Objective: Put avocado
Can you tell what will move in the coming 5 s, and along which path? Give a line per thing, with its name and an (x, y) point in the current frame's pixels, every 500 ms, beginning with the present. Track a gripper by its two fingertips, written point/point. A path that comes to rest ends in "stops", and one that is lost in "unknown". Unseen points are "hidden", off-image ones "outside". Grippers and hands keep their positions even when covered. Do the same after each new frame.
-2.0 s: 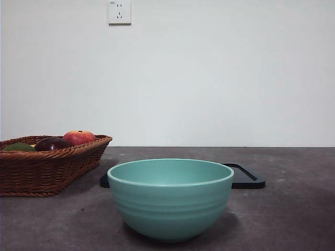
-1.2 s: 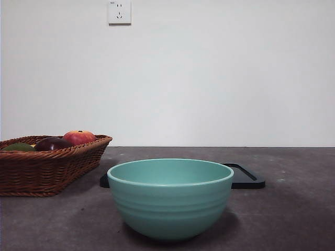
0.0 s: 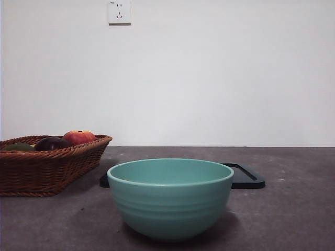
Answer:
green avocado: (18, 155) (18, 155) (18, 155) (18, 155) (18, 152) (16, 132) (79, 64) (163, 141) (165, 187) (156, 191) (163, 195)
teal bowl: (171, 199) (171, 199) (171, 199) (171, 199) (171, 199) (171, 199) (171, 199) (171, 199) (169, 199) (161, 198) (170, 201)
left gripper: outside (0, 44)/(15, 13) (0, 25)/(29, 4) (0, 113)/(34, 105) (0, 161)/(44, 157) (0, 141)/(38, 141) (67, 86)/(109, 73) (142, 158)/(190, 158) (146, 203)/(193, 202) (134, 205)/(199, 199) (144, 48)/(199, 8)
right gripper: outside (329, 14)/(334, 50) (333, 19)/(334, 54) stops

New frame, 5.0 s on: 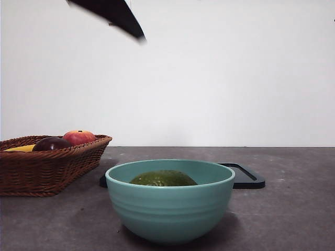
green avocado: (163, 195) (163, 195) (163, 195) (163, 195) (165, 189) hidden (171, 156) stops
teal bowl: (170, 201) (170, 201) (170, 201) (170, 201) (174, 197) (168, 126) (173, 153) (174, 159) stops
right gripper: (334, 20)/(334, 55) (329, 25)/(334, 61) (237, 43)/(280, 79) (186, 153)/(243, 163) (202, 190)/(209, 191) (196, 119)/(200, 120) (198, 148)/(202, 149) (220, 78)/(260, 82) outside outside outside

